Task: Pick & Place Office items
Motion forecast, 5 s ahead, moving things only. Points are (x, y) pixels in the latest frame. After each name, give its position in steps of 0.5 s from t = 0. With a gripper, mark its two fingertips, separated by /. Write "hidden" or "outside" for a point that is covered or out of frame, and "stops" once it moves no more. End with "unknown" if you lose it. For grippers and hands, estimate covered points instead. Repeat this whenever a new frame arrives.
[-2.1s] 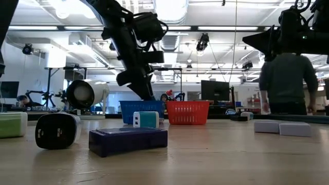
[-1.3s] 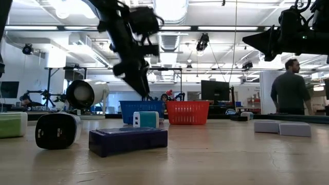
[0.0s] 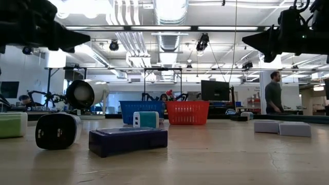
robot's right gripper: (241, 40)/(241, 40) (244, 36)/(244, 36) (249, 50)/(249, 50) (245, 66)/(245, 67) (253, 92)/(253, 92) (278, 77)/(276, 84) outside outside outside outside outside

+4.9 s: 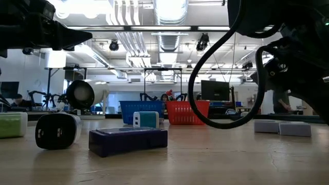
pink and white charger: hidden hidden (324, 126) (325, 126) (325, 127) (325, 126) (327, 124) (313, 105) (276, 63) (239, 22) (229, 32)
robot's right gripper: outside outside outside outside/(301, 90) outside/(296, 111) outside/(309, 122) outside/(322, 134) (328, 90)/(302, 92) outside (237, 16)/(234, 22) (242, 30)/(239, 35)

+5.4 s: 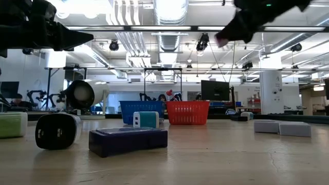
robot's left gripper: (93, 37)/(93, 37) (93, 37)/(93, 37) (93, 37)/(93, 37) (93, 37)/(93, 37) (93, 37)/(93, 37) (93, 38)/(93, 37) (103, 36)/(103, 36) (101, 41)/(101, 40) (124, 65)/(126, 57) (122, 108)/(127, 104) (128, 127)/(138, 121)
robot's right gripper: (217, 39)/(217, 41) (186, 91)/(188, 90) (185, 109)/(186, 109) (188, 81)/(189, 82) (217, 7)/(217, 10) (242, 18)/(242, 18) (243, 27)/(243, 27) (243, 26)/(243, 26) (243, 28)/(243, 29) (242, 30)/(242, 31) (242, 31)/(242, 32)

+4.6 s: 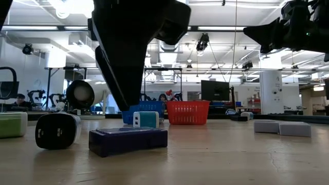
dark purple box: (128, 141) (128, 141) (129, 139) (150, 85) (127, 33) (112, 46) (129, 59) hidden hidden hidden hidden
robot's left gripper: (124, 110)/(129, 103) (127, 136)/(136, 135) (126, 146)/(126, 151) (148, 124)/(145, 123) (134, 13)/(135, 5) (110, 55)/(112, 51) (134, 75)/(136, 74) (139, 107)/(139, 107) (143, 90)/(142, 90) (135, 61)/(131, 57) (126, 66)/(126, 66)
robot's right gripper: (242, 31)/(242, 31) (242, 32)/(242, 32) (241, 34)/(241, 34) (241, 35)/(241, 35) (243, 30)/(242, 30) (241, 23)/(241, 23) (232, 29)/(232, 29) (229, 34)/(229, 34) (225, 40)/(225, 40) (226, 46)/(226, 46) (234, 52)/(234, 52)

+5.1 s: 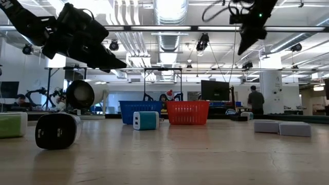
white charger: (247, 116) (247, 116) (247, 116) (247, 116) (248, 116) (243, 107) (221, 76) (200, 72) (192, 98) (189, 100) (189, 100)
robot's left gripper: (126, 66)/(126, 66) (123, 69)/(123, 69) (123, 71)/(122, 70) (122, 72)/(122, 72) (123, 71)/(122, 71) (123, 70)/(123, 70) (125, 65)/(125, 65) (128, 55)/(128, 54) stops
robot's right gripper: (238, 56)/(238, 55) (242, 82)/(237, 82) (251, 104)/(239, 106) (255, 115)/(244, 117) (257, 116)/(251, 117) (253, 112)/(248, 112) (220, 70)/(217, 70) (201, 75)/(199, 75) (199, 97)/(195, 95) (200, 72)/(195, 70) (201, 27)/(201, 30)

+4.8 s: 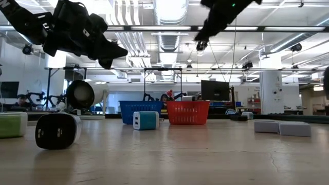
small black box: (239, 118) (239, 118) (239, 118) (239, 118) (235, 112) (228, 102) (221, 92) (222, 74) (224, 53) (169, 53) (153, 85)
robot's left gripper: (128, 53)/(127, 53) (128, 53)/(128, 53) (128, 53)/(128, 53) (126, 59)/(126, 59) (123, 66)/(122, 66) (122, 68)/(122, 67) (122, 67)/(122, 67) (122, 67)/(122, 67) (124, 58)/(123, 58) (118, 37)/(118, 37) (112, 34)/(111, 34)
robot's right gripper: (196, 38)/(195, 41) (216, 46)/(216, 48) (230, 75)/(230, 75) (242, 96)/(239, 97) (244, 114)/(237, 116) (245, 126)/(239, 127) (227, 111)/(228, 112) (210, 41)/(207, 48) (222, 51)/(219, 59) (168, 55)/(168, 59) (140, 90)/(142, 91)

